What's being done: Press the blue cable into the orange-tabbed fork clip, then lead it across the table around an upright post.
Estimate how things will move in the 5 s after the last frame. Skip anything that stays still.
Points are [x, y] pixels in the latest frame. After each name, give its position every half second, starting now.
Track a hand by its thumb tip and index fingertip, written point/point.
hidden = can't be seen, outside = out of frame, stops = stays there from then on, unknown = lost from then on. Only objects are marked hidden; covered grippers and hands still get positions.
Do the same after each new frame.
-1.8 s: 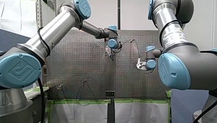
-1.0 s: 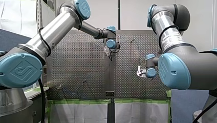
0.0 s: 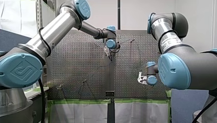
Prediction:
robot's left gripper: [118, 46] [118, 46] [119, 46] [119, 46] [119, 46] [120, 48] [121, 51] [120, 53] [119, 53] stops
robot's right gripper: [148, 81] [150, 88] [153, 90] [155, 93] [157, 94] [157, 94] [157, 94] stops

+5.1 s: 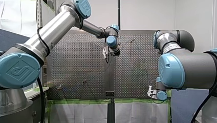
blue cable: [111, 65] [111, 65] [111, 65] [111, 65] [111, 65] [111, 65] [111, 65] [111, 65] [117, 67] [98, 105] [108, 110]
human hand: outside outside outside outside outside outside [180, 28]/[175, 32] [138, 43]/[136, 46] [139, 46]/[138, 48] [151, 45]/[149, 47] outside

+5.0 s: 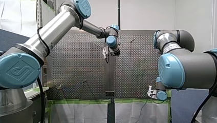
blue cable: [108, 110] [105, 107] [103, 107] stops
robot's left gripper: [118, 53] [118, 53] [118, 53] [118, 53] [118, 53] [118, 53] [118, 53] [118, 53] [116, 56] [116, 56] [116, 48]
robot's right gripper: [159, 95] [159, 95] [159, 95] [159, 95] [159, 95] [159, 95] [159, 99] [159, 102] stops

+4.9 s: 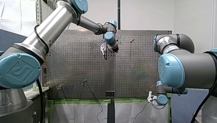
robot's left gripper: [116, 49] [118, 40] [121, 36] [124, 33] [126, 32] [124, 36] [119, 39] [116, 39] [117, 38] [118, 38] [119, 37]
robot's right gripper: [159, 102] [159, 102] [159, 102] [153, 97] [151, 91] [151, 92] [150, 92] [150, 92] stops

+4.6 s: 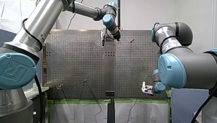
blue cable: [101, 107] [101, 106] [101, 106] [102, 106] [103, 105] [104, 104] [106, 103] [108, 101] [111, 98] [113, 96] [115, 93]
robot's left gripper: [119, 38] [119, 38] [118, 38] [119, 38] [119, 38] [120, 38] [120, 38] [120, 38] [120, 38] [121, 38] [125, 37]
robot's right gripper: [150, 93] [150, 94] [148, 90] [148, 84] [148, 76] [146, 69] [146, 60] [148, 53] [149, 44] [149, 42] [147, 37]

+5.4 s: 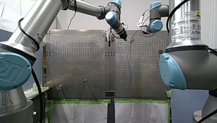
blue cable: [120, 88] [121, 85] [122, 83] [122, 82] [122, 82] [122, 82] [122, 82] [121, 82] [119, 82] [117, 81] [115, 80]
robot's left gripper: [126, 37] [125, 37] [127, 35] [128, 33] [131, 34] [132, 34] [127, 37] [126, 38] [124, 36] [124, 36] [122, 41]
robot's right gripper: [146, 30] [144, 28] [143, 28] [140, 28] [140, 27] [140, 27] [140, 27] [140, 28] [141, 29] [143, 30] [145, 33]

